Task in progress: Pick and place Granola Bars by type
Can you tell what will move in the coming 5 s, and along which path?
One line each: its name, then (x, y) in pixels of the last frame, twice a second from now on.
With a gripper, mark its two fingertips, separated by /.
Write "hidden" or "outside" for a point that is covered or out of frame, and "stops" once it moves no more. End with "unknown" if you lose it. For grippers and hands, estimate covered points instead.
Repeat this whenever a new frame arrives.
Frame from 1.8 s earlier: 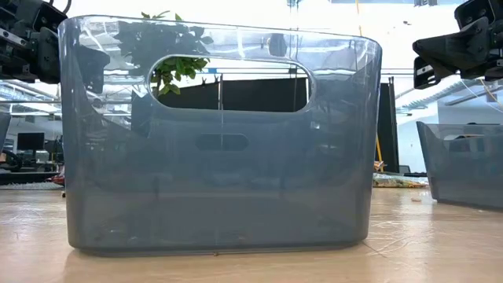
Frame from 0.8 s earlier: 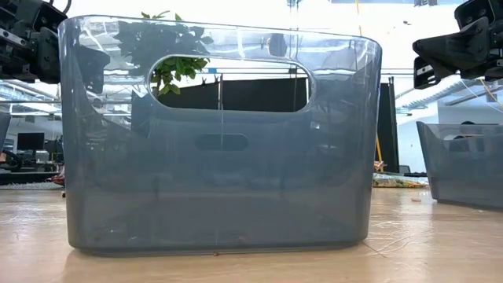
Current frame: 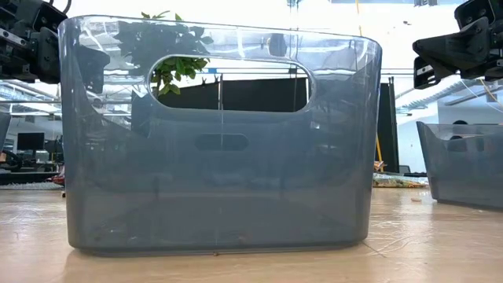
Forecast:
robot's right gripper: (415, 51)/(415, 51) (415, 51)/(415, 51) (415, 50)/(415, 51) (415, 51)/(415, 51) (415, 50)/(415, 50) (405, 41)/(405, 41) (385, 63)/(384, 64) (366, 107)/(366, 107) (367, 146)/(371, 145) (367, 158)/(375, 153) (367, 157)/(373, 155)

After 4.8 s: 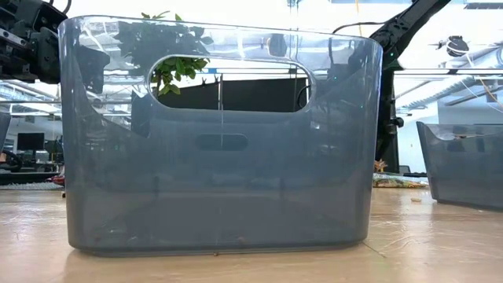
orange and white granola bar: (376, 168) (376, 168) (376, 171) (377, 171) hidden (379, 33) (398, 20) hidden hidden hidden hidden
robot's right gripper: (368, 157)/(374, 153) (369, 158)/(374, 156) (378, 169)/(383, 167) (374, 156)/(374, 156) (351, 90)/(351, 90) (385, 54)/(385, 54) (404, 26)/(404, 26) outside outside outside (476, 58)/(476, 58)

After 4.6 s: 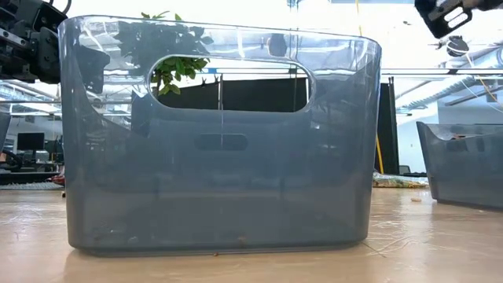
orange and white granola bar: hidden hidden hidden (464, 139) (462, 138) (460, 138) (463, 151) (467, 173) (469, 182) stops
robot's right gripper: outside (501, 81)/(501, 81) outside outside outside outside outside (417, 71)/(415, 76) (358, 104)/(360, 104) (362, 151)/(365, 145) (361, 169)/(363, 164)

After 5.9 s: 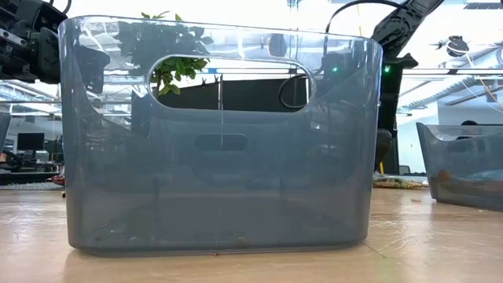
orange and green granola bar: (395, 182) (392, 165) (388, 104) (391, 50) hidden hidden hidden (494, 63) (490, 93) (486, 123) (482, 135)
robot's right gripper: (366, 167)/(366, 167) (357, 150)/(357, 150) (357, 68)/(357, 68) outside outside outside outside outside outside (501, 114)/(501, 114) (490, 116)/(490, 116)

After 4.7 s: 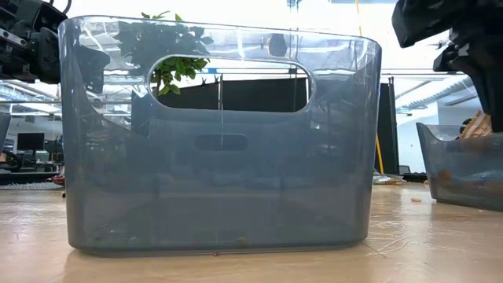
orange and green granola bar: (484, 135) (481, 135) (480, 135) (480, 135) (479, 152) (477, 177) stops
robot's right gripper: (496, 116)/(496, 116) (490, 116)/(490, 116) (490, 116)/(490, 116) (490, 116)/(490, 116) (491, 116)/(488, 117) (442, 109)/(435, 109) (372, 50)/(373, 50) (345, 83)/(345, 83) (365, 130)/(369, 131) (356, 147)/(370, 147) (364, 153)/(378, 152)

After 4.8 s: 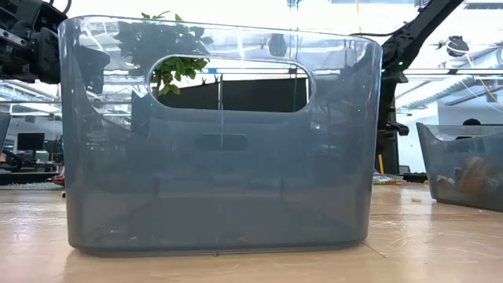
robot's right gripper: (356, 153)/(369, 152) (373, 155)/(388, 153) (374, 160)/(389, 160) (366, 163)/(381, 164) (359, 172)/(373, 173) (362, 172)/(362, 172) (340, 144)/(340, 144) (325, 99)/(325, 99) (327, 51)/(327, 51) outside outside

